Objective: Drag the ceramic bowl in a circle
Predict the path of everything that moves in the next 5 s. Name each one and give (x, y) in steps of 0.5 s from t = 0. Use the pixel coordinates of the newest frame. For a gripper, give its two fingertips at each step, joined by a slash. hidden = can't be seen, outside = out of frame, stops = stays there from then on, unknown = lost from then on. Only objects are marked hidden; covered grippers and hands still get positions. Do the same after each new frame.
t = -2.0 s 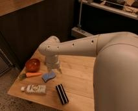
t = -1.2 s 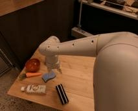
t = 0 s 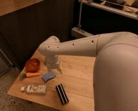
red ceramic bowl: (33, 65) (33, 65) (33, 65) (33, 65) (33, 65) (33, 65) (33, 65) (32, 66) (29, 68) (30, 65) (30, 62)
robot's right gripper: (48, 73)/(61, 72) (48, 73)/(61, 72) (48, 73)/(61, 72) (43, 73)/(56, 70) (35, 69)/(47, 66) (33, 67)/(45, 64) (32, 67)/(44, 65) (34, 67)/(40, 66) (36, 67)/(36, 66) (35, 64)/(36, 64) (34, 58)/(34, 58)

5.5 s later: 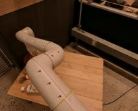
red ceramic bowl: (31, 60) (33, 58) (36, 57) (40, 55) (43, 54) (48, 54) (52, 54) (55, 54) (57, 54) (57, 55) (60, 61)
blue plastic cup: hidden hidden hidden (48, 60) (49, 59) (51, 59) (51, 61) (51, 63) (50, 65) (49, 67) (45, 68)
robot's right gripper: (37, 56)/(37, 56) (38, 56)/(39, 55) (41, 53)/(42, 53) (45, 52)/(46, 52) (49, 52)/(49, 52) (53, 52)/(54, 52) (57, 52)/(58, 52) (62, 52)/(63, 52) (63, 52)/(64, 52) (62, 54)/(63, 54) (65, 60)/(66, 60)

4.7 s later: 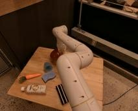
red ceramic bowl: (57, 55) (61, 65) (58, 72) (50, 77) (43, 78) (38, 77) (34, 75) (30, 71) (30, 68) (32, 64) (36, 61)
toy carrot: (30, 77) (30, 77) (30, 77) (29, 76) (29, 72) (28, 69) (28, 66) (27, 64) (27, 63) hidden (28, 59)
blue sponge: (49, 77) (49, 77) (46, 77) (39, 79) (32, 79) (27, 79) (23, 79) (19, 79) stops
blue plastic cup: (48, 67) (43, 68) (43, 68) (43, 68) hidden hidden hidden hidden hidden hidden hidden
robot's right gripper: (62, 55)/(62, 55) (68, 64)/(68, 64) (64, 72)/(65, 71) (55, 75)/(56, 75) (49, 74)/(49, 74) (43, 73)/(43, 73) (39, 72)/(39, 71) (36, 68)/(36, 68) (36, 64)/(37, 64) (38, 60)/(39, 60) (43, 59)/(44, 59)

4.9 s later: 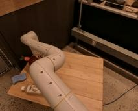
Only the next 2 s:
red ceramic bowl: (35, 61) (41, 59) (47, 57) (54, 57) (58, 57)
toy carrot: (28, 59) (30, 58) (31, 58) hidden hidden
robot's right gripper: (42, 59)/(42, 59) (48, 57)/(49, 57) (54, 56)/(54, 55) (60, 56)/(61, 56) (67, 57)/(67, 57)

